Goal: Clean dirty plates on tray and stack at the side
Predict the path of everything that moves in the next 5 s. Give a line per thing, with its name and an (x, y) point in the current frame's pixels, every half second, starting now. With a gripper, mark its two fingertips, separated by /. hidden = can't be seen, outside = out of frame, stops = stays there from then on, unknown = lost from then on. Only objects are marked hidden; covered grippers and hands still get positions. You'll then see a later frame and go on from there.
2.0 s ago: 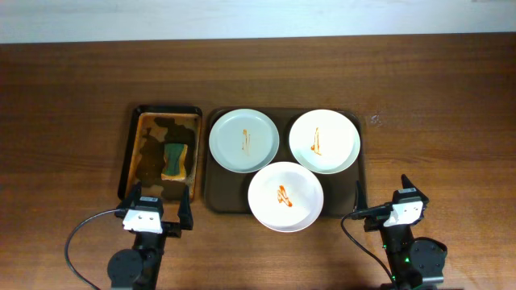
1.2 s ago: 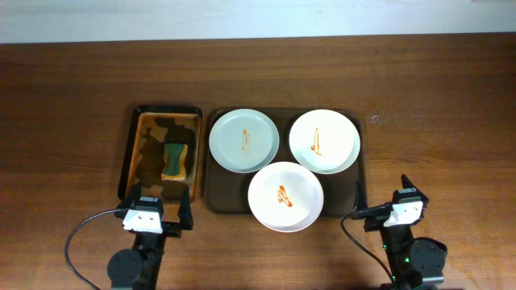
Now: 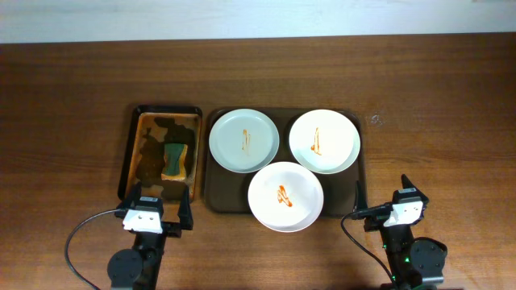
green and yellow sponge: (174, 162) (174, 162) (174, 162) (174, 162) (174, 162) (174, 162) (174, 162) (174, 163) (177, 163) (183, 160) (187, 153)
robot's left gripper: (143, 183)/(186, 187) (143, 183)/(186, 187) (143, 183)/(186, 187) (143, 183)/(186, 187) (143, 176)/(187, 182) (147, 169)/(188, 170) (153, 152)/(185, 152) (168, 155)/(179, 155) (171, 143)/(171, 143) (186, 153)/(186, 153) (200, 151)/(200, 151)
robot's right gripper: (358, 182)/(401, 177) (358, 182)/(401, 177) (358, 182)/(401, 177) (358, 182)/(401, 177) (363, 179)/(406, 176) (353, 172)/(393, 170) (335, 180)/(358, 182) (324, 187)/(342, 188) stops

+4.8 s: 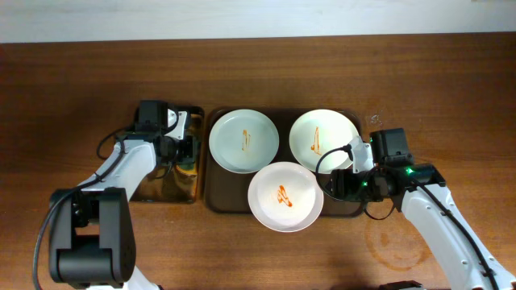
green and yellow sponge: (187, 158) (188, 145) (239, 110) (269, 153) (293, 184) (302, 202) (272, 184) (234, 167) (190, 158) (169, 155) (169, 154)
pinkish white plate: (285, 197) (285, 197) (285, 197) (285, 197) (285, 197) (288, 198) (288, 198) (287, 199) (303, 182) (327, 148) (318, 139)
robot's left gripper: (195, 151)/(195, 151) (188, 133)/(188, 133) (239, 110)/(239, 110) (280, 160)/(280, 160) (296, 179)/(296, 179) (304, 196)/(304, 196) (271, 181)/(271, 181) (226, 151)/(226, 151) (186, 148)/(186, 148) (168, 145)/(168, 145) (168, 145)/(168, 145)
robot's right gripper: (324, 187)/(344, 188) (324, 187)/(344, 188) (324, 187)/(344, 187) (322, 197)/(335, 198) (320, 197)/(326, 199) (322, 198)/(324, 199) (321, 199)/(322, 199) (315, 198)/(323, 200) (340, 174)/(340, 174) (354, 146)/(354, 146) (347, 139)/(347, 139)

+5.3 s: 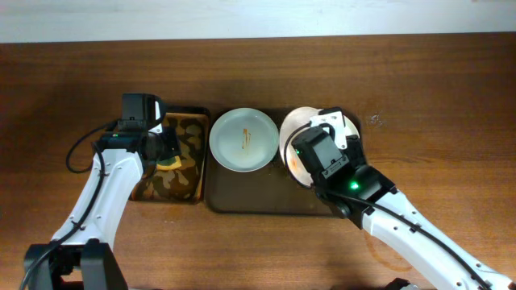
green and yellow sponge: (169, 154) (170, 154) (170, 154) (171, 154) (171, 154) (173, 154) (210, 147) (263, 164) (264, 170) (243, 156) (231, 160)
pinkish white plate: (313, 147) (314, 139) (370, 135) (405, 150) (401, 157) stops
pale blue plate: (244, 139) (244, 139) (244, 139) (244, 139) (244, 139) (244, 139) (256, 168) (256, 171) stops
robot's left gripper: (168, 145)/(168, 145) (169, 145)/(169, 145) (169, 144)/(169, 144) (170, 144)/(170, 144) (171, 144)/(171, 144) (172, 144)/(172, 144) (211, 139)/(211, 139) (264, 157)/(264, 157) (260, 162)/(260, 162) (243, 149)/(243, 149) (242, 165)/(242, 165)
robot's right gripper: (340, 139)/(340, 138) (342, 134)/(342, 134) (413, 143)/(414, 143) (425, 162)/(437, 172) (297, 155)/(313, 157) (270, 159)/(279, 162) (288, 177)/(289, 177) stops

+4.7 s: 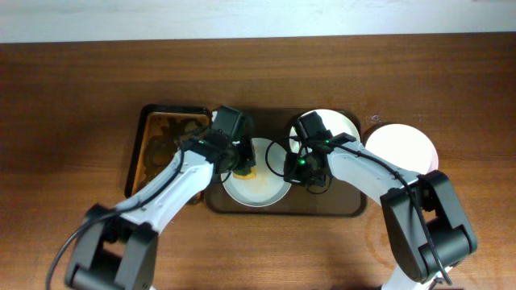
green and yellow sponge: (245, 163) (222, 159) (190, 154) (162, 151) (161, 151) (161, 151) (161, 151) (161, 151) (175, 150) (244, 160) (278, 172)
pale blue plate: (256, 172) (256, 172) (261, 166) (271, 150) (281, 136) (368, 124) (401, 156) stops
cream white plate: (324, 141) (324, 141) (324, 141) (324, 141) (324, 141) (324, 141) (324, 141) (324, 141) (295, 162) (278, 170) (275, 171)
robot's left gripper: (246, 156)/(246, 156) (230, 156)/(230, 156) (177, 145)/(177, 145) (162, 145)/(162, 145) (162, 144)/(162, 144) (162, 144)/(162, 144) (162, 144)/(162, 144) (162, 145)/(162, 145) (170, 144)/(170, 144) (249, 153)/(249, 153) (283, 167)/(283, 167)
robot's right gripper: (289, 179)/(290, 179) (289, 178)/(290, 179) (289, 177)/(289, 177) (318, 143)/(318, 143) (311, 131)/(311, 131) (409, 140)/(409, 140) (427, 156)/(436, 163) (343, 162)/(354, 166) (332, 171)/(333, 172) (308, 176)/(308, 176) (308, 176)/(308, 176)

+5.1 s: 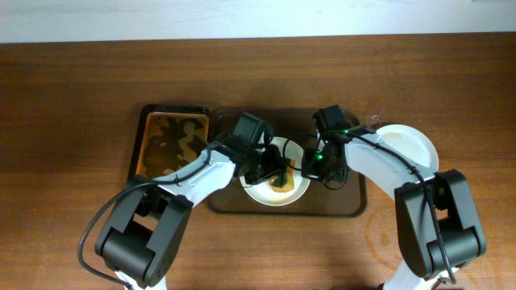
green and yellow sponge: (283, 175) (261, 173) (230, 160) (189, 158) (171, 160) (173, 157) stops
cream white plate: (275, 171) (273, 171) (272, 171) (274, 171) (297, 149) (313, 131) (362, 144) (401, 155) stops
robot's left gripper: (285, 170)/(285, 170) (281, 175)/(281, 175) (239, 151)/(239, 151) (173, 146)/(173, 146) (175, 155)/(175, 155) (165, 147)/(184, 146) (160, 148)/(187, 146) (158, 147)/(189, 145) (142, 166)/(182, 162) (125, 181)/(172, 183) (125, 181)/(172, 183)
robot's right gripper: (308, 176)/(308, 176) (308, 176)/(308, 176) (307, 177)/(307, 177) (306, 174)/(306, 174) (352, 135)/(353, 134) (347, 123)/(347, 123) (427, 152)/(428, 153) (410, 147)/(425, 159) (348, 156)/(387, 154) (364, 176)/(409, 172) (368, 169)/(415, 162)

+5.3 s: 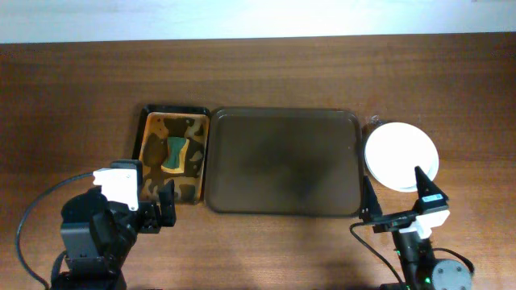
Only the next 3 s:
robot's left gripper: (125, 181)/(172, 183) (125, 181)/(172, 183) (125, 181)/(172, 183) (132, 176)/(178, 181) (137, 184)/(180, 186) stops
robot's right gripper: (367, 177)/(414, 168) (353, 184)/(395, 176) stops

